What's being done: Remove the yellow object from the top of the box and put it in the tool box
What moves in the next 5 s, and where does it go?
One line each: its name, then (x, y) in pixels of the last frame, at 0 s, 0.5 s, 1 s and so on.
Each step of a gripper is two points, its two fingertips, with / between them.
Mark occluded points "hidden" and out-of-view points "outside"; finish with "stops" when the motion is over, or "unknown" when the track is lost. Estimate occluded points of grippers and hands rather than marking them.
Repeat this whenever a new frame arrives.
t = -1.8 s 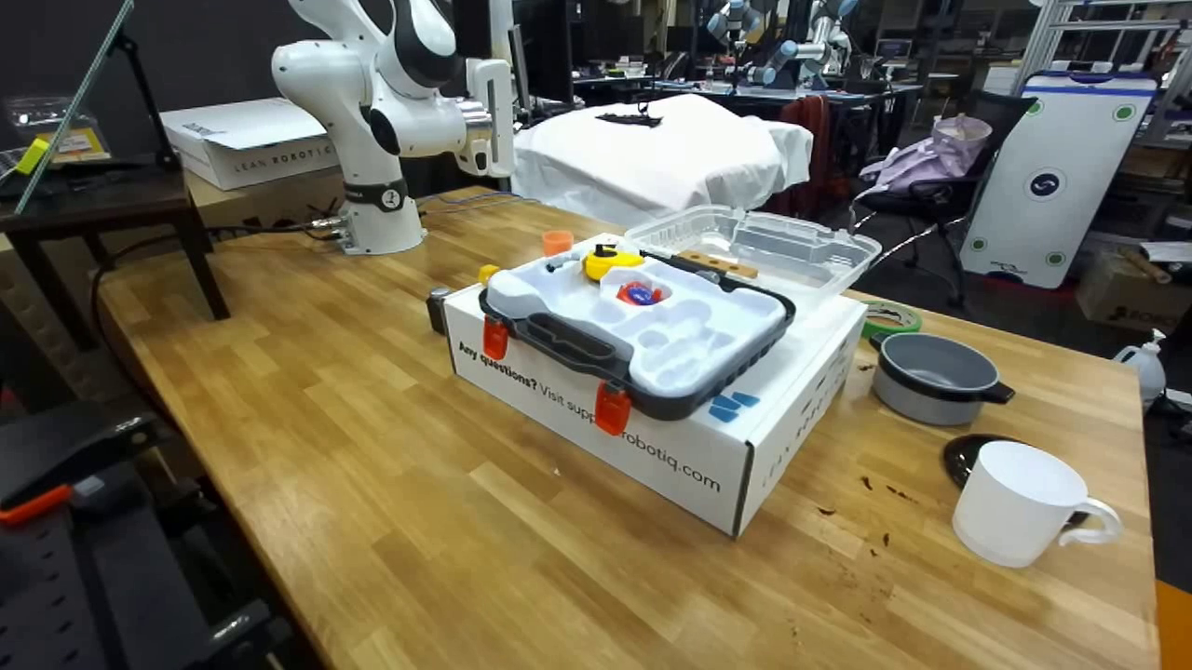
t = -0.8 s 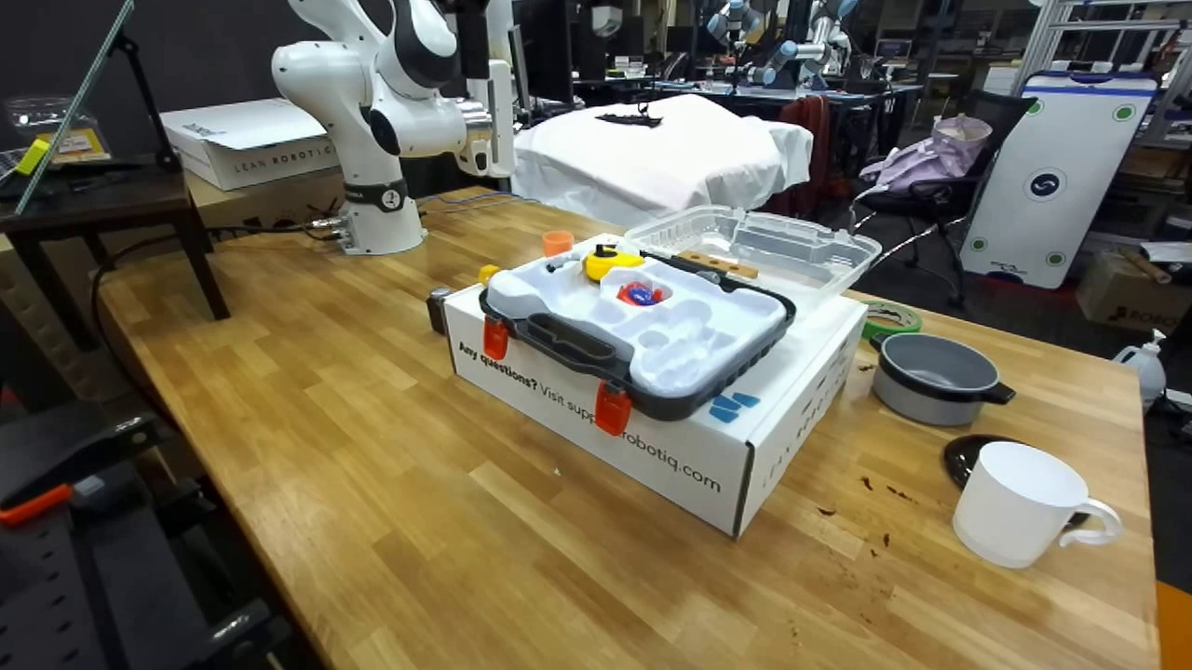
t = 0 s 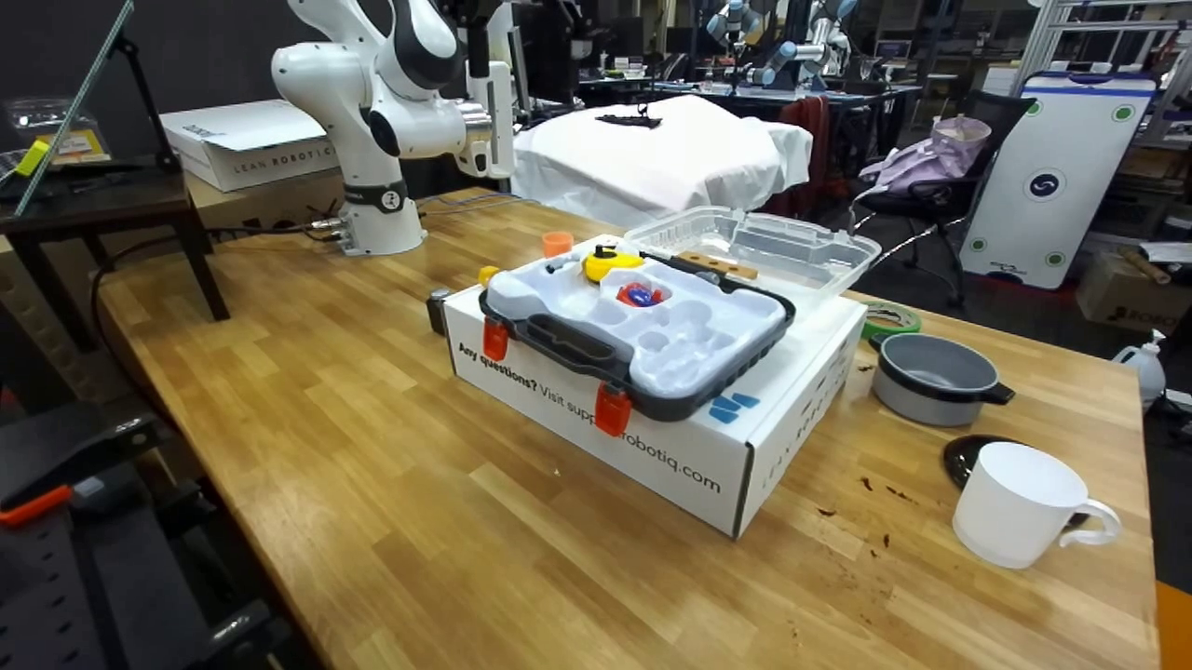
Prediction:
gripper: (571, 87)/(486, 76) (573, 87)/(488, 76) (533, 92)/(453, 84) (511, 120)/(435, 112) (511, 119)/(435, 111) (485, 131)/(403, 119) (484, 137)/(400, 123) (483, 142)/(400, 128) (486, 153)/(409, 137) (486, 153)/(408, 137) (500, 166)/(428, 151)

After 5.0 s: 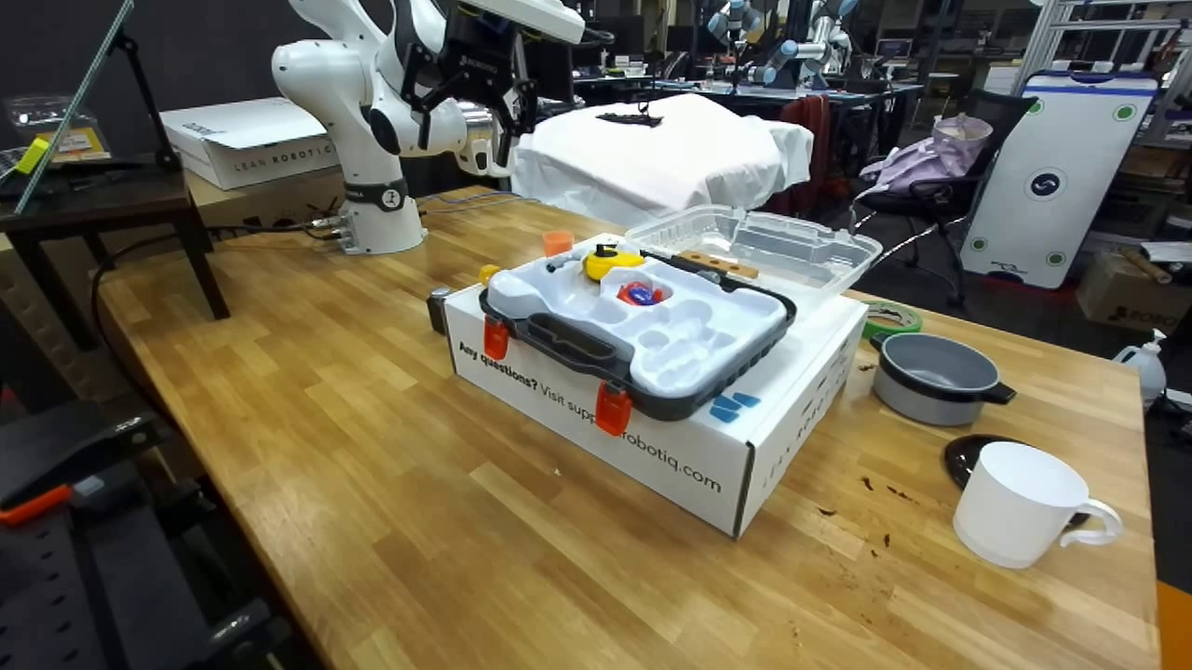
gripper: (500, 166)/(428, 151) (516, 171)/(449, 157) (516, 171)/(448, 157) (534, 173)/(470, 166) (570, 189)/(512, 196) (559, 194)/(502, 206) (549, 222)/(490, 233) (545, 232)/(484, 242) (530, 243)/(468, 253) (527, 252)/(464, 261) (520, 262)/(457, 271)

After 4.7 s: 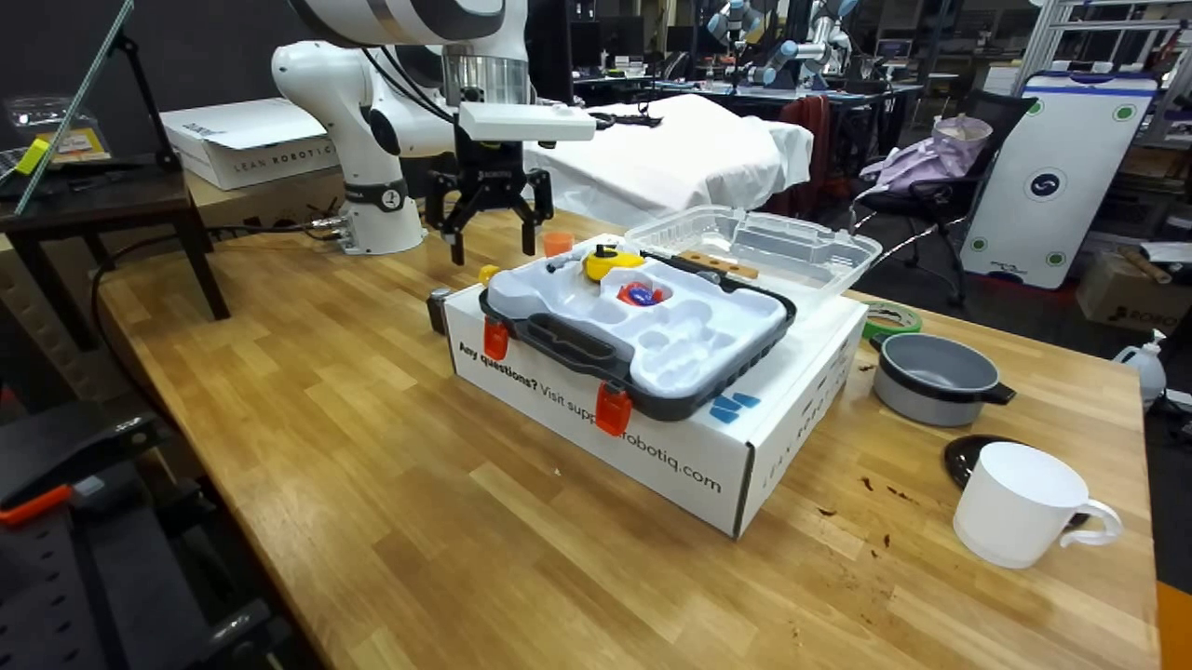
yellow toy tool part: (499, 279) (499, 279) (499, 279) (499, 279) (499, 279) (500, 280) (501, 281) (501, 281) (514, 247) (535, 210) (571, 184)
gripper: (526, 253)/(463, 263) (518, 266)/(454, 275) (528, 271)/(465, 280) (528, 281)/(465, 289) (527, 286)/(468, 293) (516, 291)/(481, 295) (511, 292)/(488, 295) (512, 290)/(490, 293) (526, 261)/(504, 263) (544, 217)/(522, 220) (595, 181)/(572, 187)

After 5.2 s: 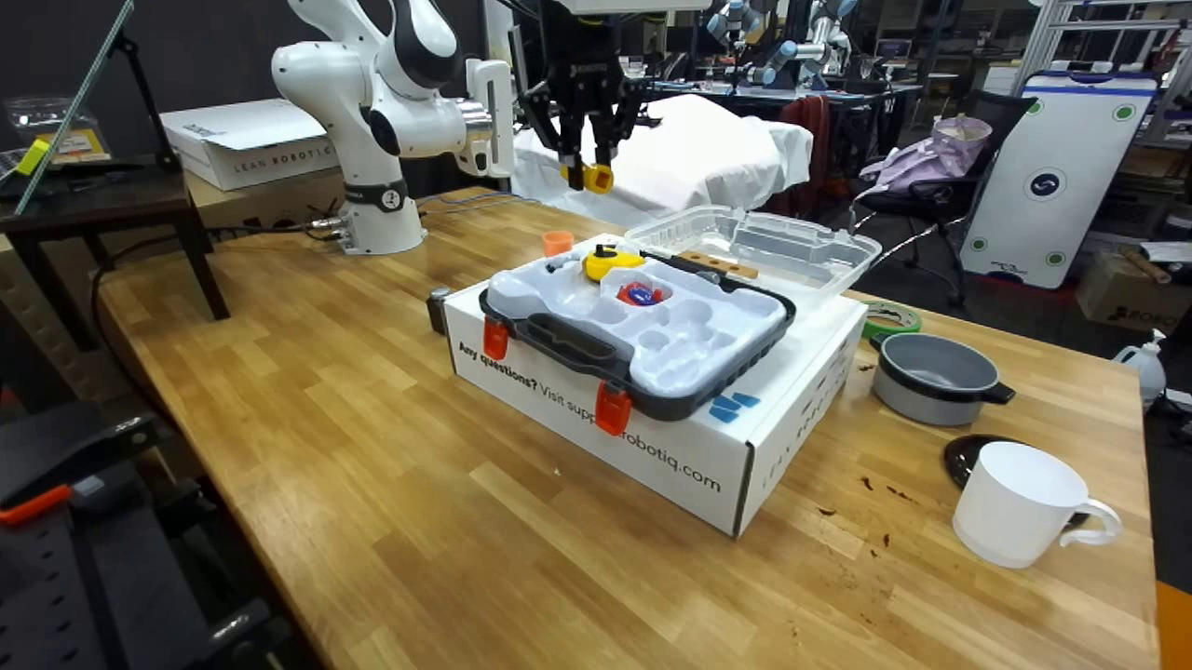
yellow toy tool part: (587, 177) (584, 178) (589, 181) (650, 192) (689, 195) (687, 200) (686, 222) (692, 244) (694, 261) stops
gripper: (603, 182)/(580, 188) (598, 184)/(576, 189) (599, 187)/(577, 192) (674, 201)/(653, 207) (704, 202)/(684, 209) (700, 205)/(680, 212) (698, 229)/(680, 236) (704, 252)/(687, 259) (708, 269)/(691, 276) stops

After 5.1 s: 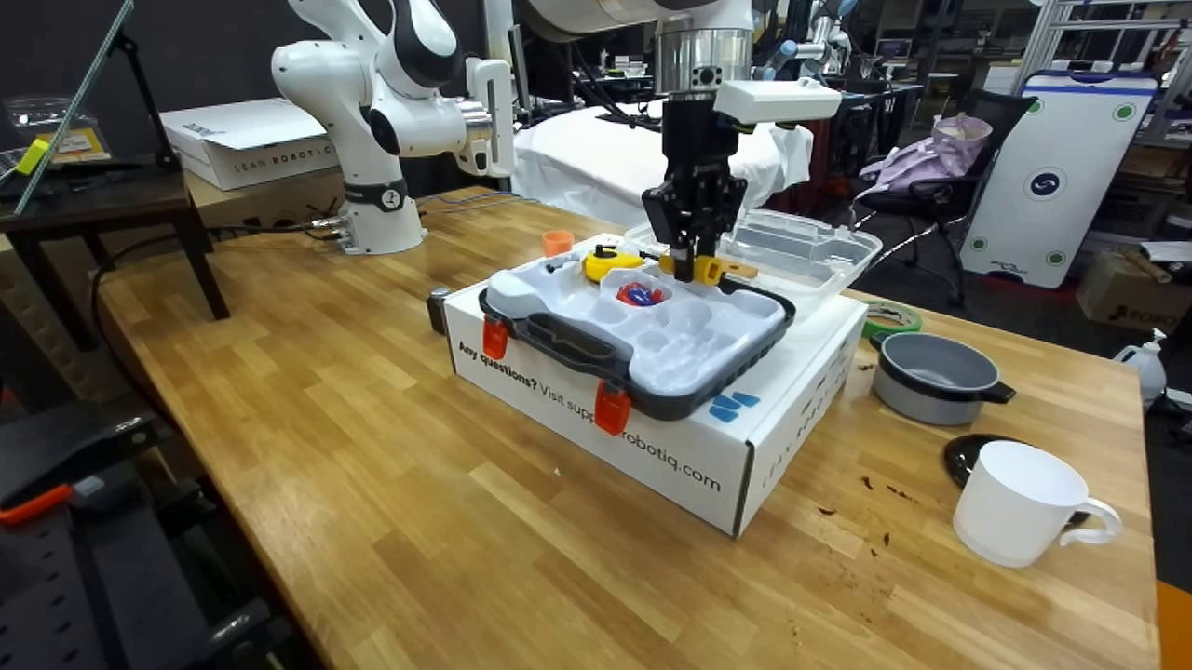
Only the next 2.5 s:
gripper: (703, 275)/(686, 281) (701, 273)/(682, 280) (710, 263)/(666, 278) (717, 244)/(666, 261) (698, 211)/(636, 226) (637, 200)/(550, 209)

